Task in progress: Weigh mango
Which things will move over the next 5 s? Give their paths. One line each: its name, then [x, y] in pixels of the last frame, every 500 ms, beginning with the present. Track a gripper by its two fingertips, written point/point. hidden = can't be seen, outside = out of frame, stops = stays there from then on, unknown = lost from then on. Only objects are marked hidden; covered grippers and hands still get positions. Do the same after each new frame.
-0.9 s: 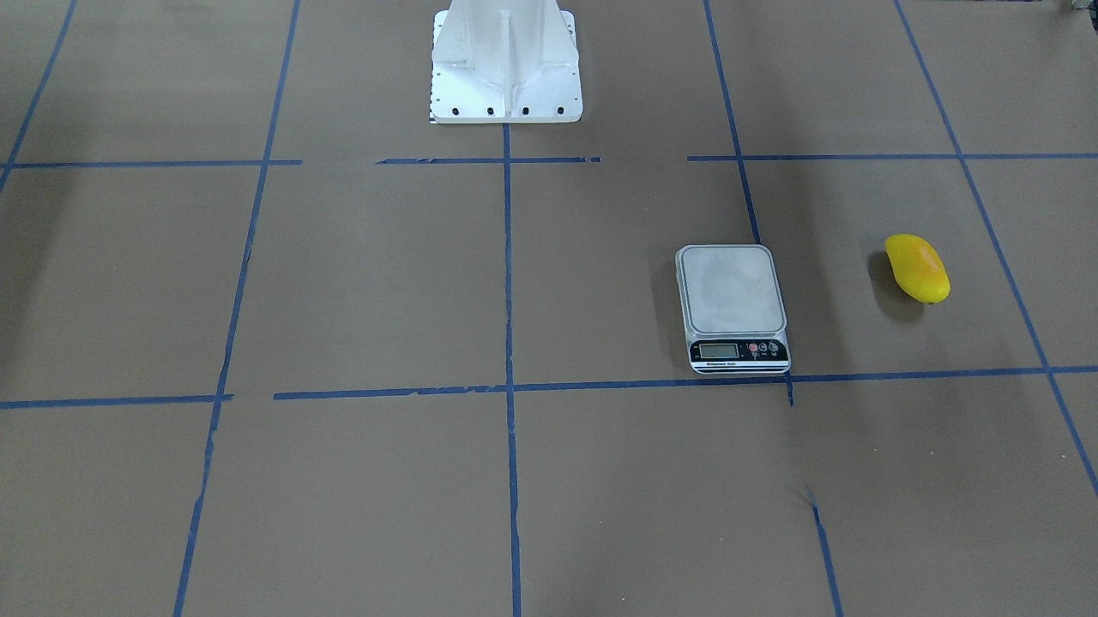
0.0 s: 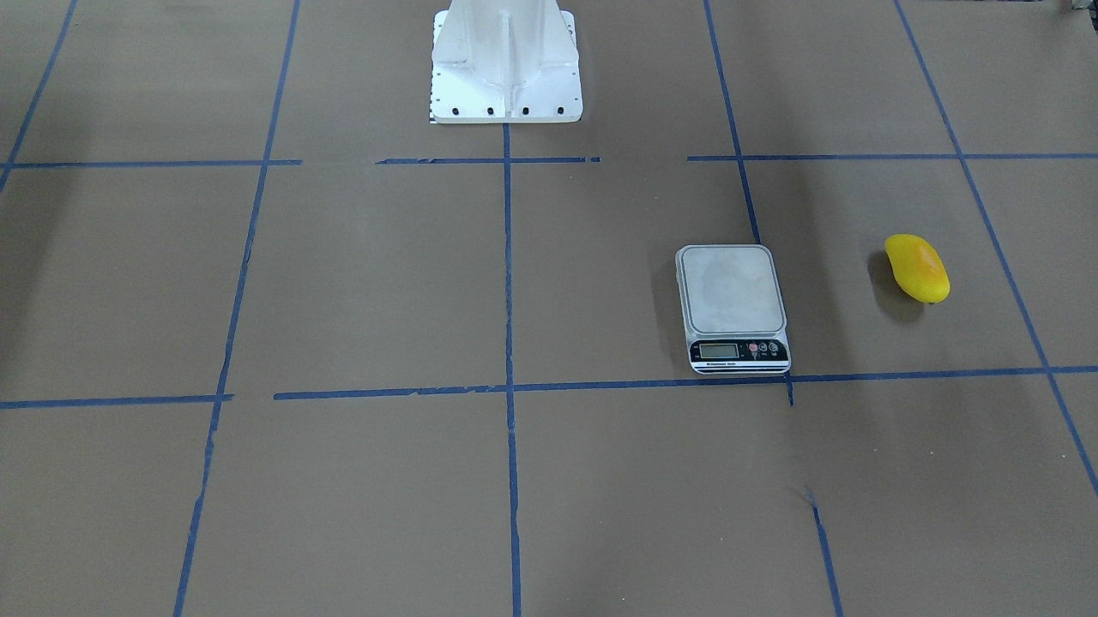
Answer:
yellow mango: [918, 269] [918, 269] [918, 269] [912, 270] [905, 271] [832, 266] [759, 263] [750, 272] [741, 281] stops
black robot gripper: outside outside [942, 262]/[993, 266] [922, 265]/[967, 268] [893, 270]/[930, 270] [814, 265]/[848, 266] [740, 261]/[776, 263] [728, 270]/[770, 272] [717, 279]/[765, 281] [769, 279]/[823, 282] [906, 265]/[965, 273]

